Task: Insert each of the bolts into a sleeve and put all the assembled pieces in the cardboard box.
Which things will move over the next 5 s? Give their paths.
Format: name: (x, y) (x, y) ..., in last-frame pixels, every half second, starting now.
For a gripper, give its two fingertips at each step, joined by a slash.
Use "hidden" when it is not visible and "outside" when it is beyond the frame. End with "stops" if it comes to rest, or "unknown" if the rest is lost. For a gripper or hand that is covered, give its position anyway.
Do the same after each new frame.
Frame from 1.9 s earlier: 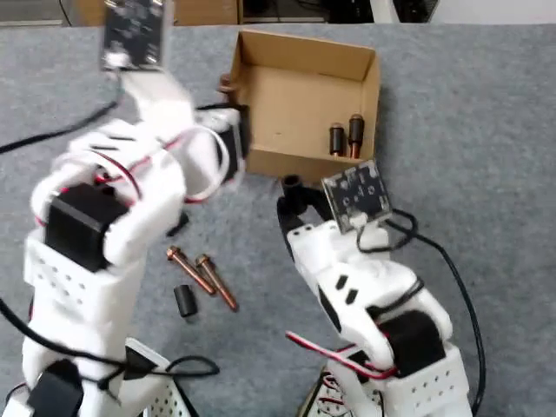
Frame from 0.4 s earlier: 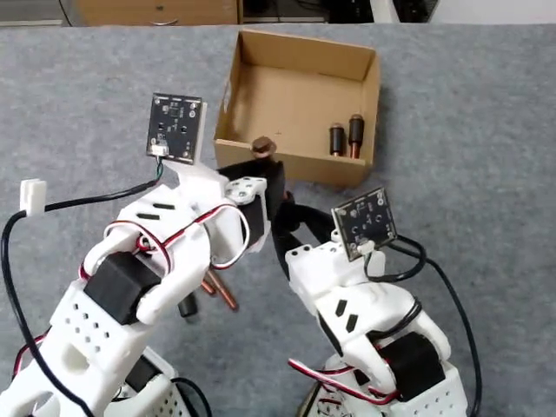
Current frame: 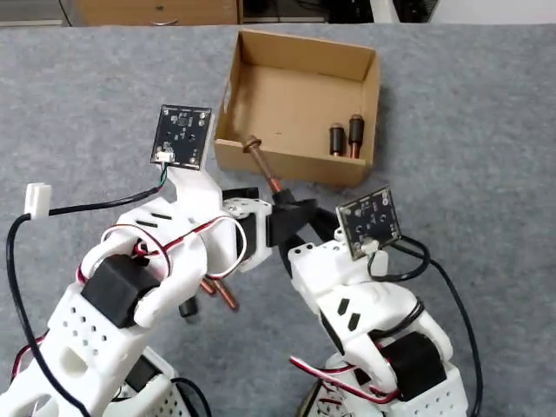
copper bolt: (265, 167) (266, 186) (239, 216) (234, 218) stops
black sleeve: (288, 206) (295, 211) (295, 214) (306, 211) (305, 218) (289, 239) (288, 241) (288, 242) (288, 242) (289, 242) (308, 238)
left gripper: (257, 191)/(315, 204) (226, 174)/(289, 181) (114, 114)/(174, 91) (151, 153)/(198, 142) (132, 158)/(150, 160) (102, 161)/(114, 161) (68, 189)/(80, 189) (43, 245)/(53, 244) (39, 243)/(49, 242) (40, 241)/(50, 240) (52, 227)/(62, 227)
right gripper: (280, 215)/(302, 206) (280, 211)/(302, 206) (278, 200)/(300, 204) (290, 195)/(312, 202) (293, 216)/(317, 206) (297, 215)/(330, 203) (293, 220)/(330, 208) (285, 224)/(320, 212) (276, 229)/(309, 218) (279, 240)/(304, 231) (299, 244)/(321, 237)

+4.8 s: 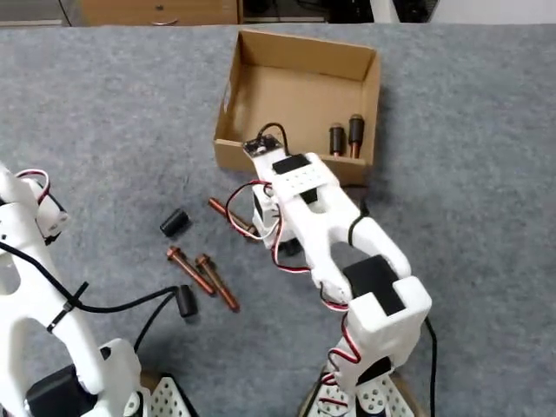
copper bolt: (234, 218) (234, 218) (234, 219) (235, 219) (235, 219) (235, 219) (236, 216) (242, 191) (225, 137) (182, 118) (166, 153)
black sleeve: (290, 242) (344, 228) (398, 214) (436, 212) (414, 247) (404, 261) (402, 262) (405, 256) (402, 236) (367, 225) (318, 234)
left gripper: (42, 240)/(52, 239) (74, 200)/(82, 204) (106, 160)/(112, 169) (158, 144)/(163, 155) (222, 189)/(220, 207) (236, 202)/(228, 221) (241, 207)/(232, 221) (244, 188)/(236, 203) (223, 135)/(226, 147) (174, 110)/(190, 112) (155, 139)/(173, 135)
right gripper: (283, 249)/(303, 242) (332, 233)/(357, 228) (380, 216)/(412, 214) (415, 211)/(451, 211) (396, 245)/(428, 246) (387, 260)/(417, 260) (386, 262)/(416, 262) (388, 255)/(419, 255) (385, 235)/(416, 236) (352, 224)/(380, 223) (306, 233)/(329, 228)

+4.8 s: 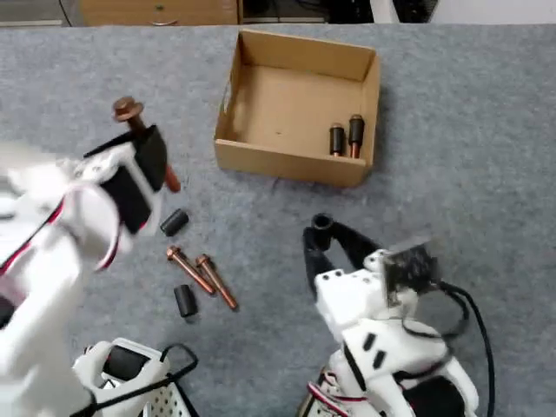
copper bolt: (148, 144) (192, 165) (237, 186) (281, 207) (281, 222) (283, 243) (310, 219) (349, 163) hidden hidden hidden
black sleeve: (322, 231) (312, 237) (302, 243) (292, 249) (289, 255) (288, 257) (310, 223) (348, 166) hidden hidden hidden
left gripper: (136, 132)/(155, 127) (182, 150)/(200, 148) (228, 169)/(245, 170) (275, 187)/(290, 191) (274, 206)/(291, 211) (268, 226)/(309, 244) (211, 213)/(252, 229) (120, 179)/(132, 176) (120, 205)/(132, 204) (120, 232)/(132, 232) (120, 258)/(132, 260)
right gripper: (309, 230)/(334, 226) (300, 237)/(323, 231) (291, 243)/(312, 235) (281, 249)/(301, 240) (279, 255)/(298, 242) (278, 257)/(296, 243) (299, 223)/(321, 213) (333, 163)/(362, 162) (331, 151)/(358, 150) (330, 139)/(354, 138) (328, 127)/(349, 127)

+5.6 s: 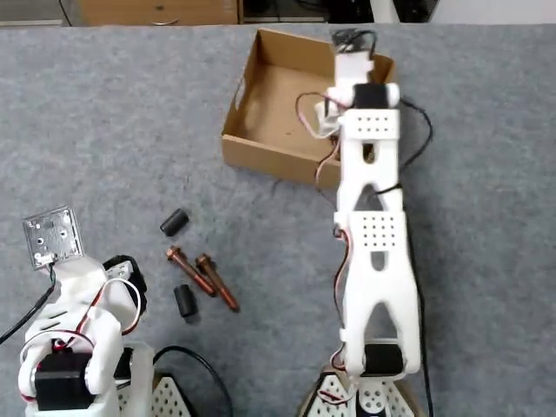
left gripper: (120, 258)/(132, 260) (120, 258)/(132, 260) (120, 258)/(132, 260) (78, 271)/(89, 273) (51, 292)/(61, 294) (24, 318)/(35, 319) (7, 337)/(18, 338) (4, 342)/(14, 343) stops
right gripper: (327, 127)/(382, 122) (333, 61)/(411, 53) (373, 30)/(485, 8) (281, 83)/(347, 59) (185, 118)/(226, 102) (158, 178)/(191, 159) (156, 218)/(185, 197) (161, 232)/(189, 211) (165, 234)/(188, 214) (168, 231)/(186, 216) (161, 217)/(179, 203)

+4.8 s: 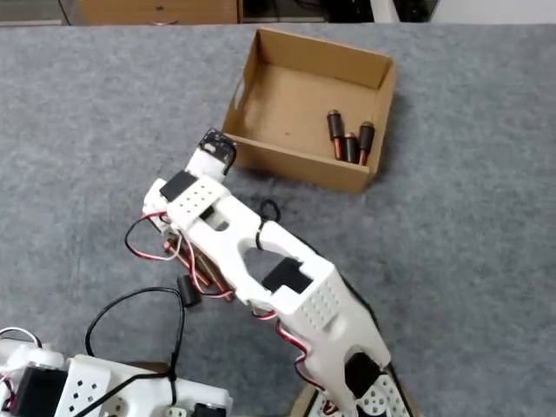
copper bolt: (188, 262) (189, 267) (189, 267) (189, 267) (189, 267) (189, 267) (189, 267) (189, 267) (190, 268) (183, 268) (176, 267)
left gripper: (4, 340)/(14, 341) (4, 341)/(14, 341) (22, 305)/(35, 307) (76, 266)/(91, 265) (119, 246)/(134, 241) (144, 252)/(158, 245) (168, 264)/(186, 250) (172, 265)/(191, 252) (174, 271)/(195, 258) (168, 269)/(185, 258) (162, 267)/(175, 257)
right gripper: (169, 231)/(187, 217) (149, 196)/(169, 182) (183, 70)/(205, 54) (396, 45)/(422, 39) (524, 30)/(552, 30) outside outside outside outside outside outside

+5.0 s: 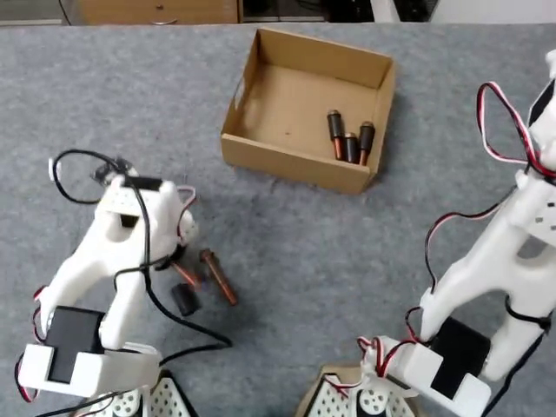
black sleeve: hidden hidden hidden (347, 156) (314, 182) (307, 193) (308, 196) (309, 200) (309, 204) (307, 210) (309, 223)
copper bolt: (176, 267) (157, 152) (184, 99) (242, 87) (267, 97) (294, 114) (314, 128) (312, 136) (310, 150) (300, 166) (301, 182)
left gripper: (162, 267)/(175, 257) (148, 149)/(163, 140) (178, 92)/(194, 85) (239, 75)/(254, 71) (263, 78)/(279, 77) (290, 97)/(306, 95) (312, 111)/(331, 110) (307, 115)/(326, 118) (301, 131)/(320, 136) (288, 151)/(307, 155) (290, 169)/(309, 174)
right gripper: outside (439, 66)/(465, 66) (398, 99)/(425, 97) (331, 155)/(359, 149) (301, 181)/(327, 173) (294, 191)/(319, 184) (296, 195)/(321, 187) (296, 202)/(321, 192) (297, 206)/(321, 194) (294, 212)/(317, 198) (296, 225)/(319, 211)

